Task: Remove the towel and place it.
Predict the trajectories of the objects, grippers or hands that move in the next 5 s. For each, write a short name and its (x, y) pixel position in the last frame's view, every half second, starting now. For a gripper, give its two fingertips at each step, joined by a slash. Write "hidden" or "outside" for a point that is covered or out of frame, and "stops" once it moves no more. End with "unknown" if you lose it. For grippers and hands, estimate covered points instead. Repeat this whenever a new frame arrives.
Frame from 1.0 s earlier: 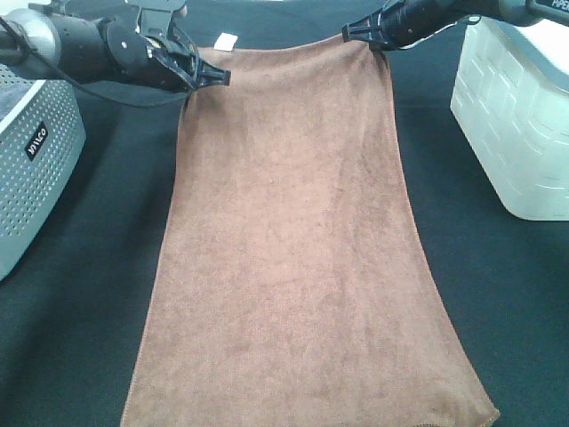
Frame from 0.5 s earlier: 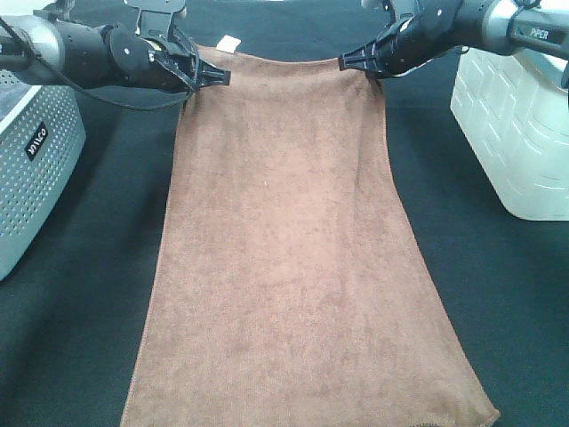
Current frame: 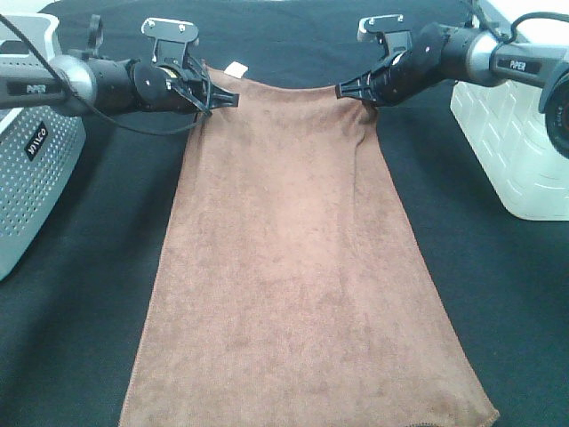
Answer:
left gripper: (212, 109)/(212, 109) (212, 129)/(212, 129) (216, 127)/(207, 128) (222, 123)/(199, 125) (220, 88)/(197, 90) (213, 20)/(190, 16) outside outside outside outside outside
right gripper: (365, 101)/(365, 101) (365, 102)/(365, 102) (361, 103)/(370, 101) (352, 102)/(377, 97) (351, 99)/(377, 93) outside outside outside outside outside outside

